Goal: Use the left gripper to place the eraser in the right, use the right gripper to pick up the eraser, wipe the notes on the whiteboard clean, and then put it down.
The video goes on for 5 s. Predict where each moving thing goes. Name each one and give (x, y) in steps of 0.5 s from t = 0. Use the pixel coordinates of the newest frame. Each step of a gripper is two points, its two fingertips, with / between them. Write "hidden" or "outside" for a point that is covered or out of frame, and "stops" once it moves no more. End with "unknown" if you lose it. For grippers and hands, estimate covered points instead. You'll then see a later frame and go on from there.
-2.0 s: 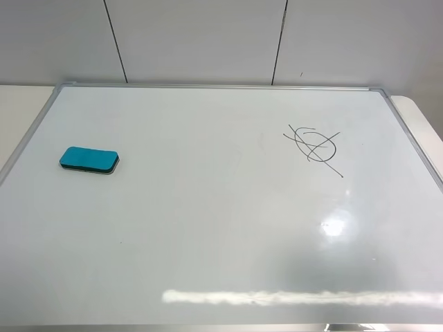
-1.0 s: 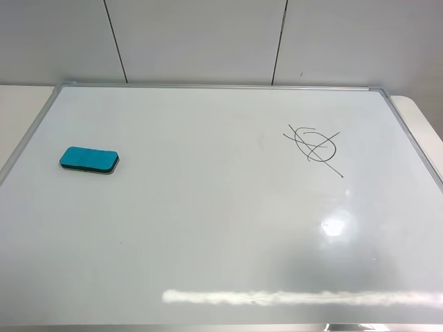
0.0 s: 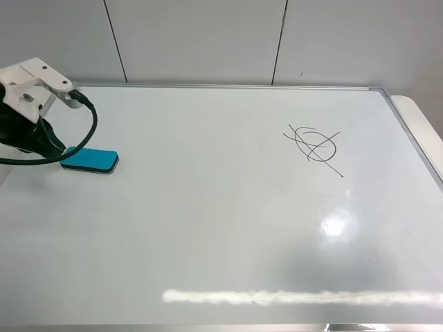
teal whiteboard eraser: (89, 160) (89, 160) (94, 159) (143, 161) (202, 187) (243, 194) (284, 200) (313, 201) (323, 202) (318, 204) (318, 205)
left gripper: (55, 158)/(46, 142) (74, 159)/(68, 143) (85, 165)/(83, 146) (136, 171)/(136, 150) (199, 203)/(197, 176) (247, 206)/(239, 182) (295, 209)/(281, 187) (329, 212)/(310, 188) (340, 212)/(320, 189) (337, 214)/(310, 188) (329, 173)/(294, 144)

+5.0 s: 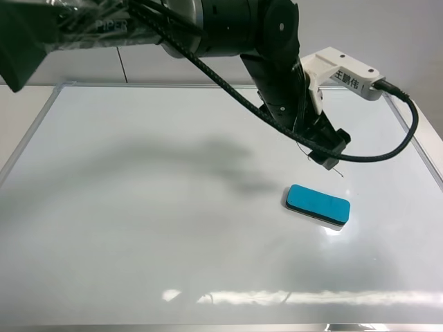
left gripper: (329, 169)/(293, 140) (261, 99)/(218, 78) outside outside outside outside outside outside outside outside outside

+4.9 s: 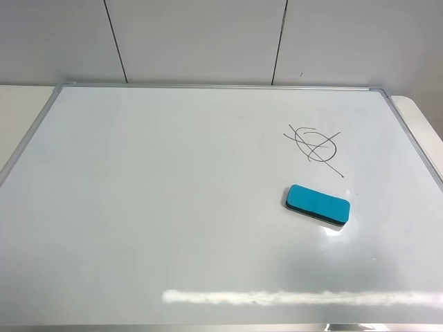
right gripper: outside outside (413, 192)/(413, 182) (376, 194)/(380, 178) (339, 196)/(348, 173) (321, 201)/(332, 173) (320, 208)/(331, 178) (319, 215)/(330, 182) (313, 216)/(326, 183) (308, 222)/(323, 187) (305, 225)/(321, 189)

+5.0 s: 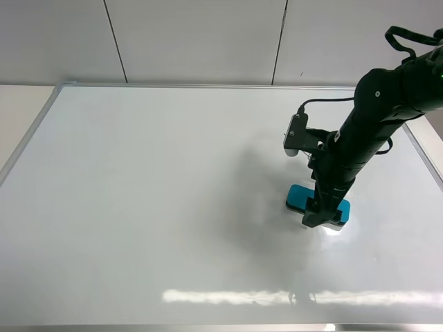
teal whiteboard eraser: (318, 205) (318, 205) (318, 205) (318, 206) (313, 193) (306, 166) (312, 158) (332, 151) (352, 145) (329, 150) (293, 160)
right gripper: (305, 225)/(321, 190) (304, 227)/(321, 190) (303, 228)/(320, 191) (306, 218)/(318, 193) (301, 198)/(316, 180) (291, 166)/(313, 155) (297, 157)/(321, 149) (317, 151)/(342, 145) (338, 145)/(362, 141) (314, 151)/(338, 145) (277, 161)/(300, 151)

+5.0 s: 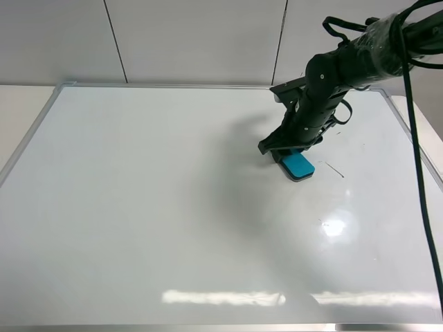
teal whiteboard eraser: (293, 160) (326, 159) (324, 166) (315, 174) (341, 176) (367, 177) (354, 173) (327, 158) (300, 143) (345, 139) (335, 141)
right gripper: (277, 161)/(300, 151) (310, 159)/(334, 151) (308, 167)/(332, 157) (299, 176)/(322, 165) (324, 176)/(347, 167) (349, 177)/(373, 169) (337, 173)/(361, 164) (311, 159)/(335, 150) (286, 145)/(309, 135) (330, 140)/(354, 133) (320, 141)/(344, 135)

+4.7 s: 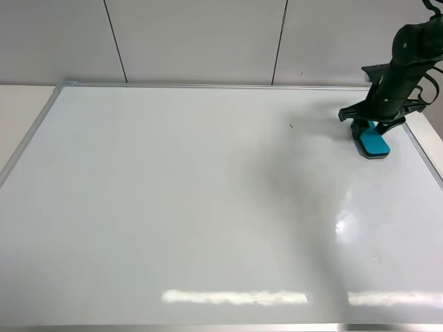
teal whiteboard eraser: (370, 139) (307, 142) (272, 141) (322, 127) (340, 127) (378, 162) (397, 193) (393, 202) (388, 203) stops
right gripper: (355, 139)/(380, 133) (292, 143)/(316, 135) (258, 142)/(281, 134) (308, 127)/(331, 123) (325, 127)/(349, 121) (360, 159)/(385, 155) (378, 189)/(404, 184) (369, 197)/(408, 194) (360, 198)/(413, 196) (364, 188)/(420, 187) outside

